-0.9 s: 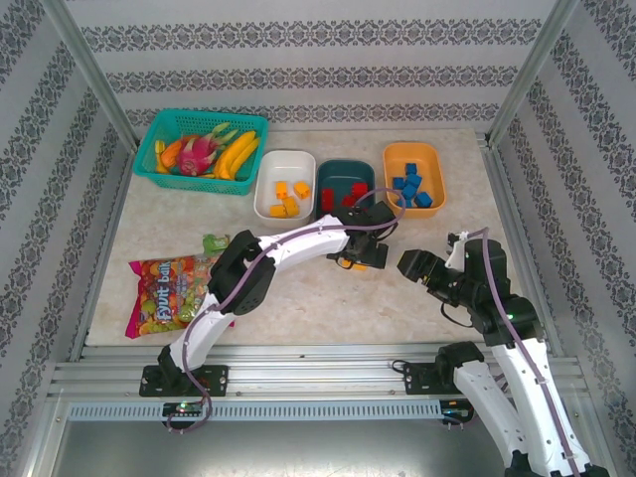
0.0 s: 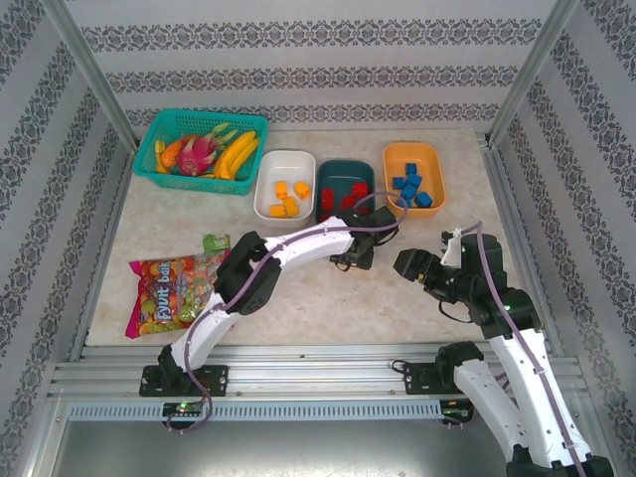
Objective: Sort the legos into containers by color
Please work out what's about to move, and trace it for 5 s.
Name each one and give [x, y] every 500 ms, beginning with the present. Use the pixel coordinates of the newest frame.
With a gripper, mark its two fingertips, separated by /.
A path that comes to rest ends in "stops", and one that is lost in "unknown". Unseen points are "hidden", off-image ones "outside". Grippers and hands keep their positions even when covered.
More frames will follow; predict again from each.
orange lego brick: [352, 263] hidden hidden [299, 177] stops
robot's left gripper: [341, 258]/[358, 262] [307, 209]/[328, 208] [291, 176]/[309, 173] [287, 173]/[304, 169] [285, 175]/[307, 170] [262, 156]/[289, 147] [226, 229]/[260, 217] [153, 241]/[193, 226] [168, 241]/[204, 234] [175, 210]/[210, 206] [185, 228]/[219, 226]
robot's right gripper: [395, 262]/[414, 275] [364, 243]/[381, 252] [322, 198]/[340, 205] [318, 171]/[336, 181] [319, 174]/[337, 183] [344, 173]/[366, 178] [366, 201]/[398, 202] [416, 201]/[453, 212] [415, 225]/[451, 228] [419, 215]/[453, 218] [417, 220]/[451, 223]

